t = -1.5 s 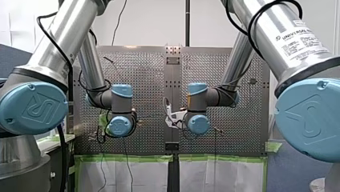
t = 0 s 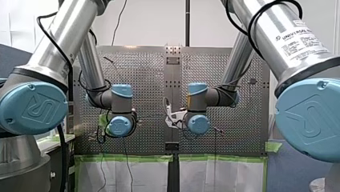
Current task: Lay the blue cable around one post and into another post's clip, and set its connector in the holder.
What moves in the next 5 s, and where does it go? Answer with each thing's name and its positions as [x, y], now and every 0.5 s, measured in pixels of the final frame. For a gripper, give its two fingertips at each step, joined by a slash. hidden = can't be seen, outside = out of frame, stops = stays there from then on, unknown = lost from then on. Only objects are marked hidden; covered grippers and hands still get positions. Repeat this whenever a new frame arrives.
blue cable: [134, 133] [134, 133] [133, 133] [134, 133] [134, 132] [136, 127] [132, 118] [122, 109] [116, 100] [111, 92] [109, 89]
left gripper: [137, 116]/[137, 120] [137, 117]/[137, 121] [137, 117]/[137, 121] [138, 117]/[138, 121] [139, 116]/[139, 119] [144, 98]/[144, 102] [140, 81]/[140, 85] [128, 66]/[128, 69] [122, 49]/[122, 53] [118, 36]/[118, 39] [116, 36]/[116, 40]
right gripper: [188, 115]/[188, 119] [188, 115]/[188, 118] [187, 114]/[187, 118] [187, 114]/[187, 118] [186, 115]/[186, 118] [186, 95]/[186, 98] [187, 72]/[187, 76] [182, 63]/[182, 67] [175, 58]/[175, 62] [170, 52]/[170, 56] [167, 50]/[167, 54]

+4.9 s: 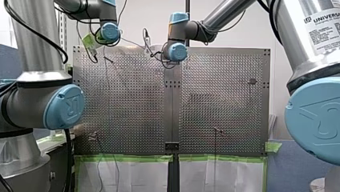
blue cable: [109, 89] [106, 88] [99, 85] [99, 82] [100, 80] [103, 78] [113, 77] [123, 78] [132, 85] [138, 99] [143, 112]
left gripper: [117, 36]/[117, 40] [110, 36]/[110, 40] [103, 38]/[103, 41] [99, 47]/[99, 51] [96, 56]/[96, 60] [98, 60]/[98, 64] [101, 59]/[101, 63] stops
right gripper: [167, 50]/[167, 54] [167, 50]/[167, 54] [165, 49]/[165, 53] [166, 50]/[166, 54] [168, 52]/[168, 55] [176, 59]/[176, 63] [192, 71]/[192, 75] [208, 81]/[208, 85] [222, 96]/[222, 100] [232, 118]/[232, 121] [242, 139]/[242, 143]

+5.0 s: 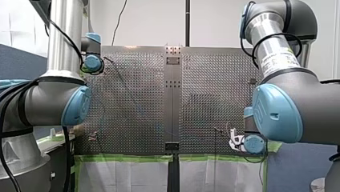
blue cable: [143, 112] [146, 114] [148, 115] stops
left gripper: [103, 60]/[103, 64] [103, 60]/[103, 64] [103, 60]/[103, 64] [103, 60]/[103, 64] [103, 60]/[103, 64] [103, 60]/[103, 64] [103, 60]/[103, 64] [103, 59]/[103, 65] [103, 57]/[103, 68] [102, 55]/[103, 67] [99, 47]/[98, 59]
right gripper: [242, 139]/[242, 143] [247, 139]/[247, 142] [252, 139]/[252, 142] [257, 138]/[257, 142] [248, 138]/[248, 142] [242, 139]/[242, 142] [246, 139]/[246, 142] stops

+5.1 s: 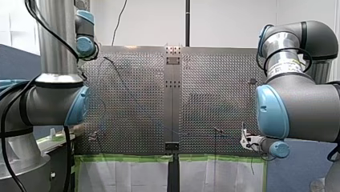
left gripper: [98, 45]/[97, 57] [99, 38]/[98, 46] [100, 32]/[100, 38] [101, 35]/[101, 39] [100, 41]/[101, 45] [99, 45]/[100, 48] [98, 45]/[99, 48] [97, 45]/[98, 48] [97, 45]/[98, 48] [101, 46]/[102, 50] [116, 56]/[116, 60]

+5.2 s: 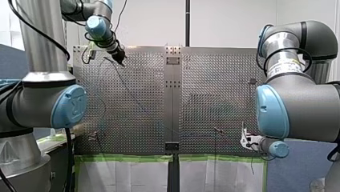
left gripper: [124, 62]/[124, 66] [131, 85]/[131, 90] [138, 104]/[138, 109] [158, 108]/[158, 112] [178, 112]/[178, 116] [196, 114]/[197, 121] [214, 111]/[217, 123] [221, 114]/[224, 127] [213, 118]/[217, 130] [209, 125]/[213, 135] [207, 126]/[210, 136]

